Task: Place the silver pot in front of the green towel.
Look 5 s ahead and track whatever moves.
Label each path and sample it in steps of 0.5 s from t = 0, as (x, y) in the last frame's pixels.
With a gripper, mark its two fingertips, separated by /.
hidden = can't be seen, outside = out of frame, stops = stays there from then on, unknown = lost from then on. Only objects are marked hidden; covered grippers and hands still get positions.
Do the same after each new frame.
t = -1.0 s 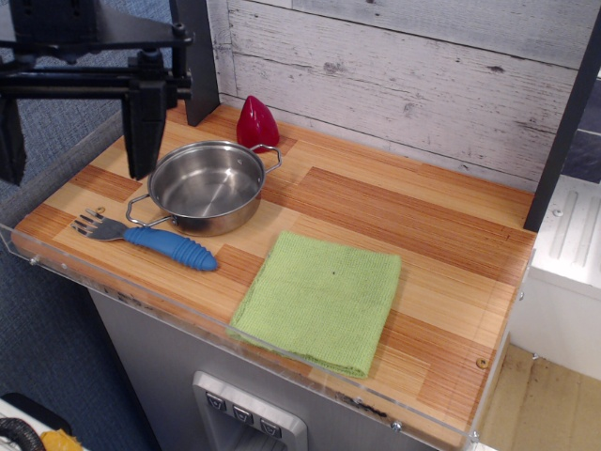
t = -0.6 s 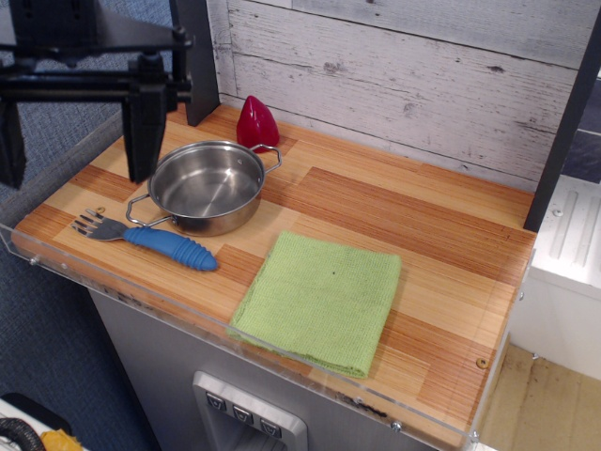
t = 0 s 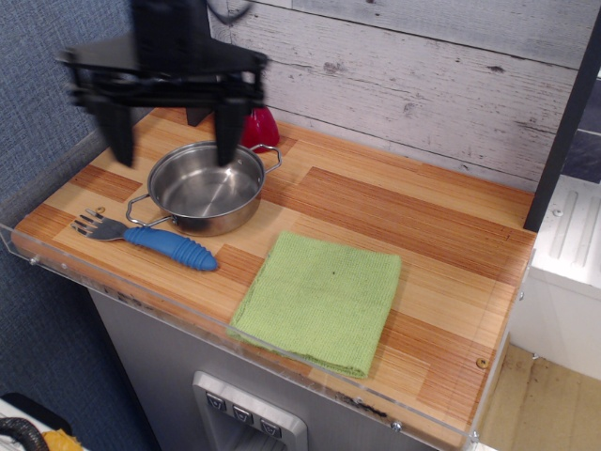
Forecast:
silver pot: (206, 188) (206, 188) (206, 188) (206, 188) (206, 188) (200, 190) (223, 171) (274, 158) (344, 179) (375, 190) (400, 199)
black gripper: (127, 165)/(224, 165) (204, 170)/(280, 178) (226, 191)/(292, 198) (226, 206)/(289, 215) (238, 209)/(269, 218) (241, 205)/(258, 211) (269, 186)/(284, 192) (323, 177)/(338, 184) (392, 201)/(406, 208) (422, 213)/(437, 220) (445, 223)/(461, 229)

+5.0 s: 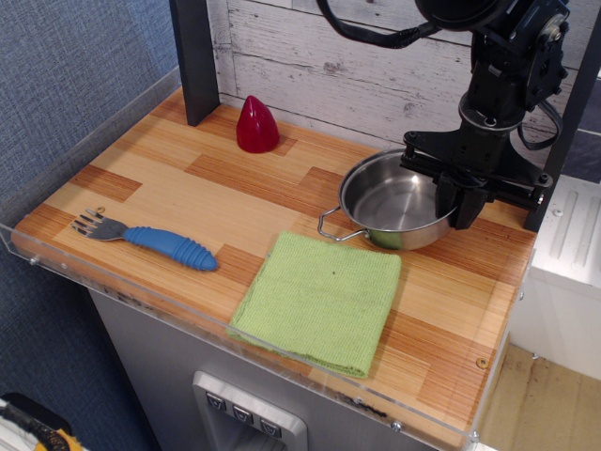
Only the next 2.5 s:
silver pot: (400, 199) (407, 202) (415, 208) stops
black gripper: (445, 223)/(461, 229) (449, 225)/(469, 232) (430, 222)/(483, 234) (342, 170)/(401, 182) (254, 118)/(319, 130) (166, 67)/(237, 78)

